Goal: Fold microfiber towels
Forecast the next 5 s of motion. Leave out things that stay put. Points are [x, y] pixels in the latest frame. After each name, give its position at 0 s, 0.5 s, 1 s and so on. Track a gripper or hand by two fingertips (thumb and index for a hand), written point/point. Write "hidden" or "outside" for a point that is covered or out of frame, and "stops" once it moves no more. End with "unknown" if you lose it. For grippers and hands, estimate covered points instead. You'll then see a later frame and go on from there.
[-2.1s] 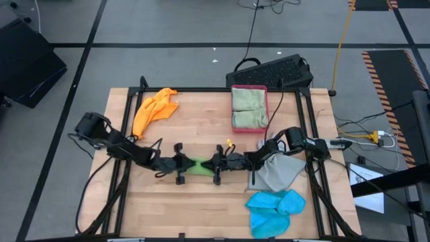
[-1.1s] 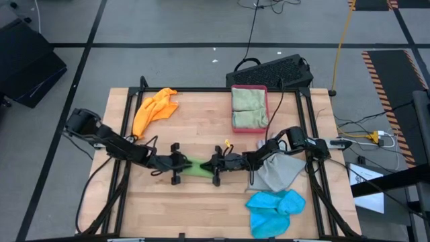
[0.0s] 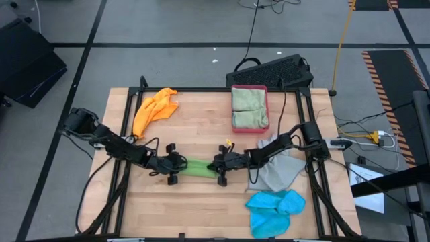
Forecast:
bright green towel: [197, 168] [196, 169] [195, 169] [195, 169] [194, 169] [195, 166] [199, 161] [202, 158] [203, 158] [204, 159] [209, 150]
robot's left gripper: [184, 164]/[184, 168] [185, 164]/[185, 169] [187, 162]/[187, 167] [189, 172]/[187, 184] [194, 168]/[194, 178] [196, 168]/[196, 169] [200, 159]/[200, 160] [201, 157]/[201, 157] [205, 158]/[206, 159] stops
robot's right gripper: [208, 168]/[208, 168] [212, 168]/[212, 168] [214, 173]/[214, 170] [213, 176]/[214, 168] [213, 178]/[214, 169] [214, 178]/[214, 170] [212, 171]/[212, 163] [209, 170]/[210, 161] [213, 167]/[215, 152] [210, 165]/[212, 151] [212, 160]/[212, 155]

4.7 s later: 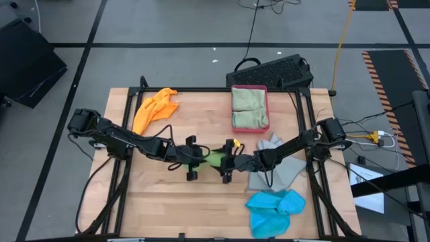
bright green towel: [204, 159] [211, 145] [219, 131] [227, 116] [238, 104] [246, 98] [245, 92] [247, 84] [247, 84] stops
hand on the left: outside outside outside outside outside outside [214, 240]/[221, 234] [211, 236]/[220, 224] [213, 234]/[223, 220] [216, 232]/[227, 217] [215, 233]/[227, 218]
robot's left gripper: [208, 159]/[208, 160] [209, 152]/[209, 154] [213, 127]/[216, 136] [216, 112]/[217, 114] [231, 104]/[231, 105] [241, 106]/[241, 107] [236, 94]/[236, 95] [236, 83]/[236, 84] [239, 82]/[239, 83] [240, 83]/[240, 84] [240, 87]/[240, 88]
robot's right gripper: [210, 165]/[212, 151] [214, 153]/[214, 152] [224, 131]/[224, 131] [236, 117]/[236, 116] [249, 102]/[249, 101] [259, 105]/[259, 104] [256, 92]/[256, 91] [257, 83]/[257, 82] [258, 86]/[259, 85] [258, 89]/[258, 86] [255, 94]/[257, 88]

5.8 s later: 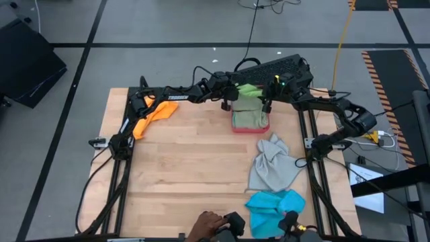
hand on the left: [215, 235]/[227, 220] [214, 235]/[226, 218] [213, 236]/[224, 222] [206, 239]/[216, 228] outside outside outside outside outside outside outside
robot's left gripper: [240, 91]/[240, 92] [240, 89]/[239, 93] [239, 93]/[239, 93] [238, 89]/[238, 90] [235, 90]/[235, 90] [235, 92]/[235, 92] [233, 87]/[234, 89] [226, 86]/[227, 89] [211, 97]/[213, 100] [209, 112]/[211, 116] [211, 118]/[213, 122]
robot's right gripper: [255, 95]/[257, 88] [256, 92]/[260, 84] [257, 92]/[257, 92] [256, 91]/[256, 91] [255, 93]/[255, 93] [262, 93]/[263, 93] [260, 92]/[263, 91] [260, 90]/[265, 86] [254, 91]/[256, 88] [243, 90]/[243, 90] [240, 95]/[240, 95]

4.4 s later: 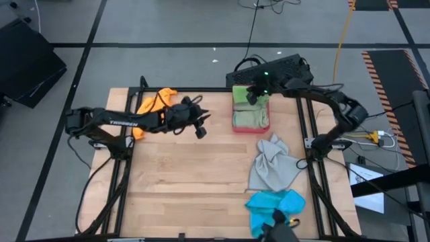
robot's left gripper: [208, 110]/[210, 114] [211, 116]/[213, 120] [213, 123]/[214, 127] [214, 124]/[215, 129] [214, 124]/[216, 128] [215, 127]/[216, 131] stops
robot's right gripper: [247, 90]/[247, 90] [241, 94]/[241, 94] [242, 93]/[242, 93] [239, 90]/[239, 90] [238, 92]/[238, 92] [251, 91]/[251, 91] [261, 91]/[261, 91] [257, 89]/[257, 89] [242, 90]/[242, 90] stops

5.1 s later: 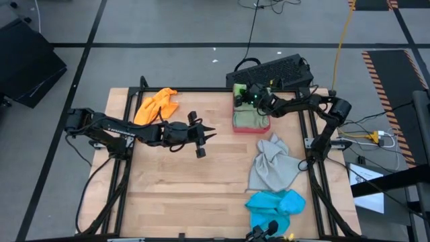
robot's left gripper: [215, 129]/[217, 134] [215, 130]/[216, 134] [216, 131]/[217, 135] [216, 131]/[216, 135] [216, 131]/[217, 135] [216, 131]/[217, 135] [216, 131]/[217, 135] [214, 132]/[215, 136] [194, 119]/[196, 123] [179, 110]/[182, 114] [170, 104]/[175, 113]
robot's right gripper: [240, 90]/[240, 90] [240, 89]/[240, 89] [239, 91]/[239, 91] [242, 87]/[242, 87] [244, 89]/[244, 89] [242, 85]/[242, 85] [241, 88]/[241, 88] [239, 82]/[239, 82] [240, 121]/[240, 121] [245, 139]/[245, 139] [245, 148]/[245, 148]

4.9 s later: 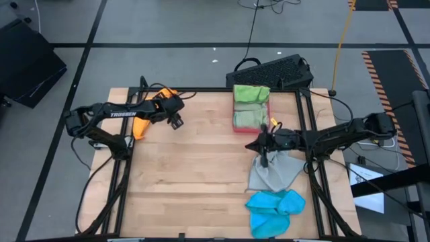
orange towel: [154, 111] [154, 111] [154, 111] [154, 111] [160, 113] [180, 129] [192, 147] [193, 153] stops
robot's left gripper: [171, 104]/[177, 113] [172, 102]/[176, 110] [174, 105]/[174, 105] [172, 102]/[175, 108] [182, 110]/[182, 111] [194, 131]/[194, 132] [191, 158]/[191, 159] [190, 161]/[190, 163] [191, 156]/[193, 161] [187, 153]/[190, 160] [193, 164]/[193, 165]
robot's right gripper: [245, 147]/[245, 147] [244, 149]/[244, 149] [243, 146]/[243, 146] [242, 146]/[242, 146] [243, 147]/[243, 147] [242, 145]/[242, 145] [234, 162]/[234, 157] [229, 169]/[228, 160] [231, 155]/[230, 147] [228, 155]/[226, 149] [227, 154]/[227, 154]

